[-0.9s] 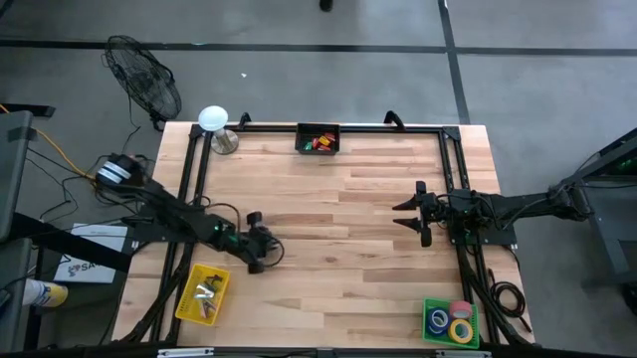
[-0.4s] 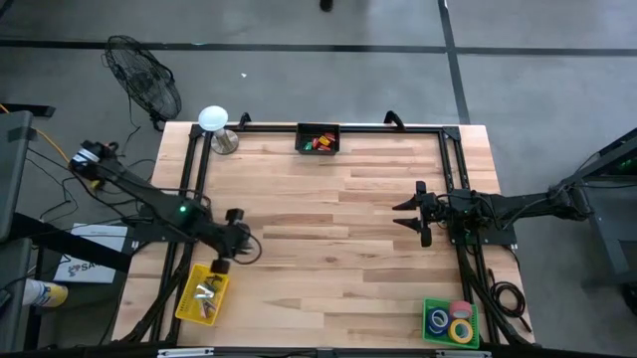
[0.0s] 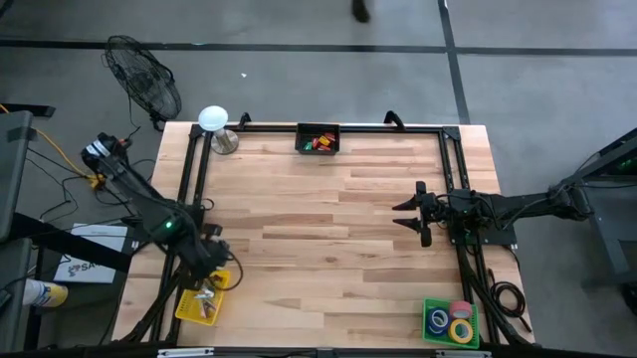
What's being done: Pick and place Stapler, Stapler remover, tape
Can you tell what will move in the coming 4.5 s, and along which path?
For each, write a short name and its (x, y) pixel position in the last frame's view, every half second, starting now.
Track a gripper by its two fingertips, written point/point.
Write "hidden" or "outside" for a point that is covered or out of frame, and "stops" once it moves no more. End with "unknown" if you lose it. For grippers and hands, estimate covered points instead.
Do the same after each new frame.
robot's left gripper: (219, 262)/(217, 268) (206, 283)/(204, 290) (208, 284)/(204, 301) (209, 269)/(206, 289) (246, 223)/(243, 243) (253, 179)/(253, 200) (243, 175)/(246, 195) (248, 179)/(250, 199) stops

